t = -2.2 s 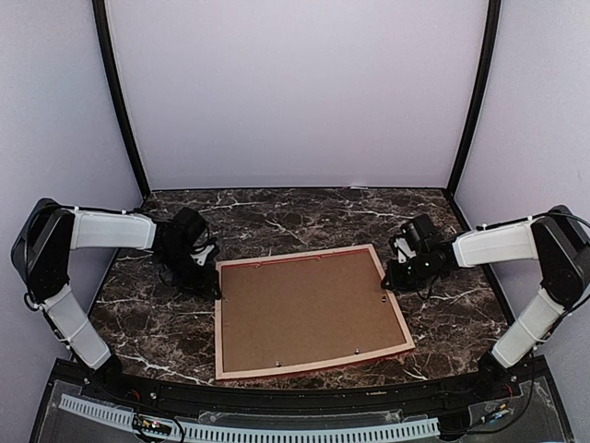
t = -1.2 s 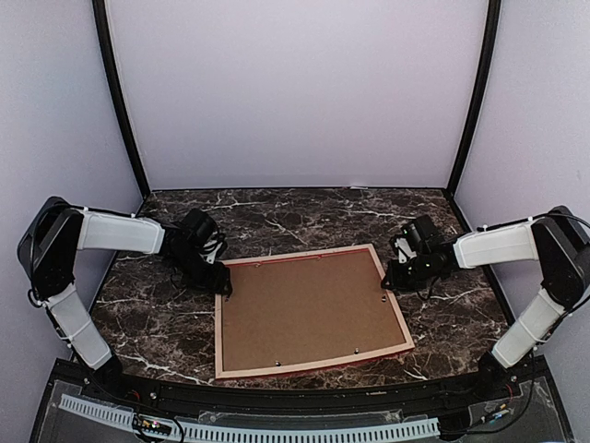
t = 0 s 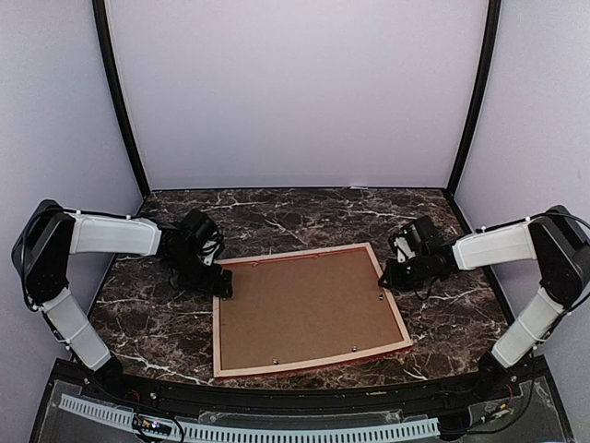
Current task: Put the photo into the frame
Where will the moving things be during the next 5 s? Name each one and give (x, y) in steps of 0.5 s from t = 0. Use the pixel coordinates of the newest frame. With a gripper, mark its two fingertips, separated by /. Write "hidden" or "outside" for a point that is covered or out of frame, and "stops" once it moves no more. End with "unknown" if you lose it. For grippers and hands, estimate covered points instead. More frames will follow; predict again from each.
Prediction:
robot's left gripper: (202, 289)/(231, 294) (200, 287)/(230, 291) (199, 288)/(228, 292) (200, 293)/(228, 298) (201, 297)/(225, 301) (206, 301)/(223, 303) (211, 301)/(221, 302) (211, 300)/(221, 301) (208, 297)/(226, 300) (208, 298)/(219, 300) (208, 296)/(219, 298)

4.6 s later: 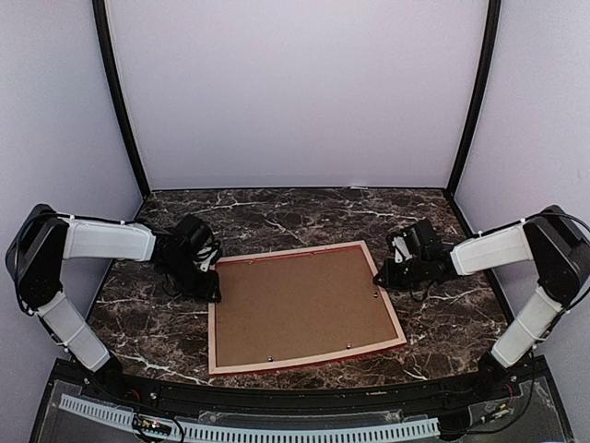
robot's right gripper: (376, 285)/(380, 285) (376, 284)/(380, 285) (376, 283)/(380, 284) (380, 289)/(384, 290) (379, 289)/(383, 290) (378, 289)/(382, 290) (377, 289)/(381, 290) (377, 289)/(381, 290) (378, 292)/(384, 293) (377, 302)/(392, 304) (380, 307)/(387, 308)

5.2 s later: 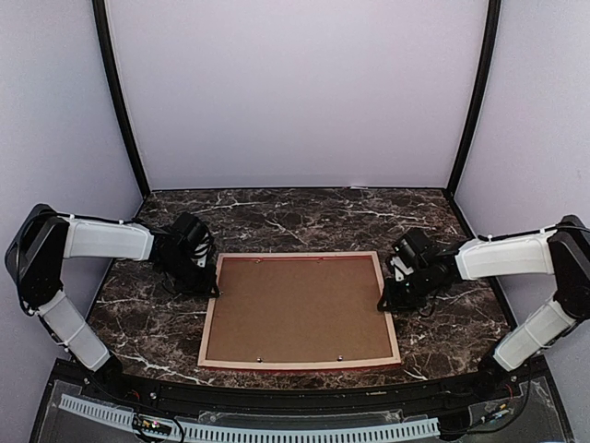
robot's right gripper: (380, 307)/(387, 308) (378, 307)/(384, 306) (374, 308)/(384, 307) (377, 307)/(383, 307) (373, 306)/(382, 306) (373, 305)/(379, 305) (372, 304)/(380, 302) (373, 299)/(380, 297) stops

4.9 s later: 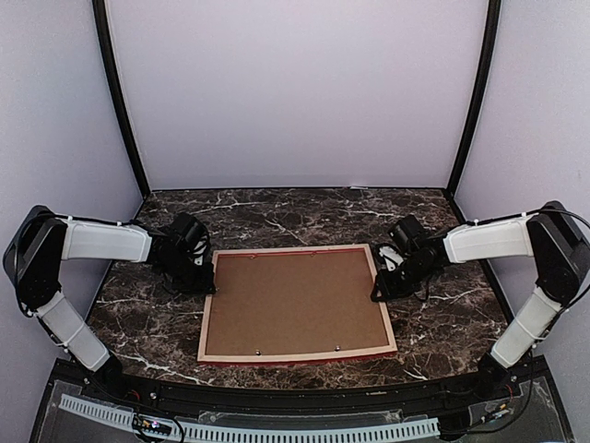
red picture frame with photo: (295, 304) (295, 304) (295, 304) (295, 304) (295, 304) (297, 304) (300, 305) (301, 305) (300, 301) (296, 289) (292, 282)
robot's left gripper: (209, 292)/(215, 292) (209, 292)/(215, 292) (209, 292)/(215, 292) (209, 292)/(215, 292) (210, 292)/(216, 292) (210, 292)/(216, 292) (212, 296)/(229, 295) (204, 275)/(235, 273) (238, 270)/(265, 281) (302, 300)/(322, 338) (296, 307)/(304, 336)
robot's right gripper: (372, 298)/(381, 297) (373, 297)/(380, 296) (370, 295)/(381, 296) (375, 294)/(380, 295) (372, 295)/(382, 295) (371, 296)/(382, 295) (377, 294)/(394, 294) (383, 320)/(398, 320) (388, 313)/(392, 313) (381, 283)/(385, 283) (379, 290)/(384, 290)

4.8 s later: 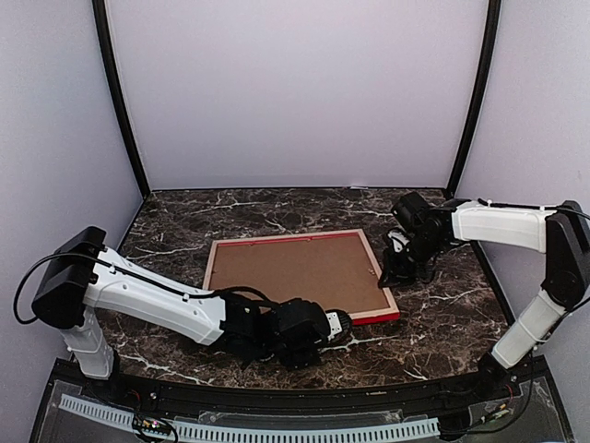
red picture frame with photo: (293, 281) (290, 284) (284, 281) (276, 269) (262, 238) (264, 249) (288, 273) (291, 277) (293, 280) (295, 281) (304, 279)
robot's left gripper: (301, 310)/(313, 348) (294, 307)/(301, 333) (288, 305)/(291, 318) (296, 268)/(300, 281) (277, 183)/(284, 192) (263, 185)/(268, 187) (295, 209)/(297, 209) (295, 213)/(297, 213) (295, 213)/(297, 213) (295, 215)/(297, 215) (283, 197)/(291, 195)
robot's right gripper: (380, 285)/(385, 286) (378, 289)/(382, 289) (367, 274)/(378, 276) (379, 205)/(395, 210) (400, 174)/(416, 180) (391, 173)/(409, 177) (374, 164)/(392, 160) (355, 185)/(368, 177) (369, 216)/(375, 213) (369, 205)/(370, 204) (381, 208)/(382, 210)

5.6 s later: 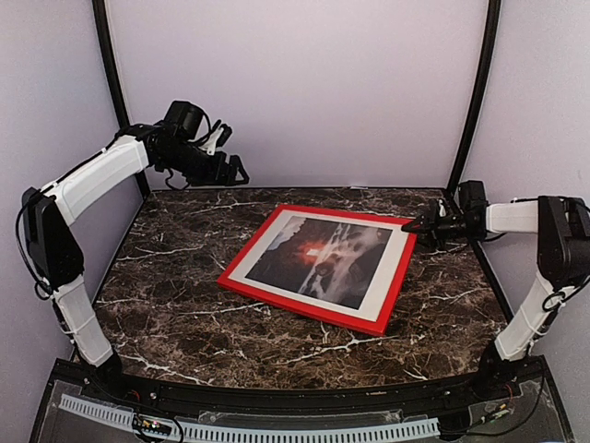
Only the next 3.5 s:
red picture frame with photo: (319, 265) (316, 274) (322, 283) (320, 289) (319, 290) (314, 284) (309, 283) (308, 282)
robot's left gripper: (222, 182)/(248, 181) (217, 237)/(243, 230) (224, 283)/(250, 274) (228, 291)/(254, 280) (235, 300)/(261, 287) (243, 275)/(269, 263) (219, 238)/(250, 233) (159, 191)/(195, 189)
robot's right gripper: (404, 228)/(407, 234) (403, 248)/(406, 257) (404, 257)/(414, 276) (415, 267)/(430, 285) (394, 260)/(413, 270) (375, 281)/(396, 287) (370, 277)/(397, 281) (415, 207)/(452, 208)

